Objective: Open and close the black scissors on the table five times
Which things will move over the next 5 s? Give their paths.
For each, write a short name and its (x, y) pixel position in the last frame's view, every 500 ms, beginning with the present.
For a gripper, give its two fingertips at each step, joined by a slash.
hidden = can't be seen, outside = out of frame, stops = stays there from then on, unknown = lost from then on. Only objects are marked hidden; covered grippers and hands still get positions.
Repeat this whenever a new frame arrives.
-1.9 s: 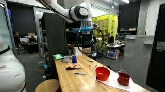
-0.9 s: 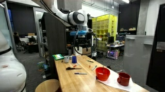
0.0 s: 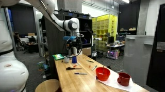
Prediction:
gripper: (78, 54)/(72, 52) (74, 58)/(70, 56) (69, 62)/(67, 60) (69, 64)/(69, 61) (70, 67)/(69, 63) (69, 68)/(69, 65) (69, 67)/(68, 65) (70, 68)/(69, 66) stops

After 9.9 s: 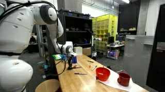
gripper: (71, 69)/(70, 68) (71, 69)/(70, 68) (71, 69)/(70, 67) (71, 69)/(69, 67) (70, 69)/(70, 68) (70, 70)/(69, 67) (70, 70)/(69, 68) (70, 69)/(69, 68) (69, 68)/(68, 67) (69, 67)/(67, 66) (68, 66)/(66, 64)

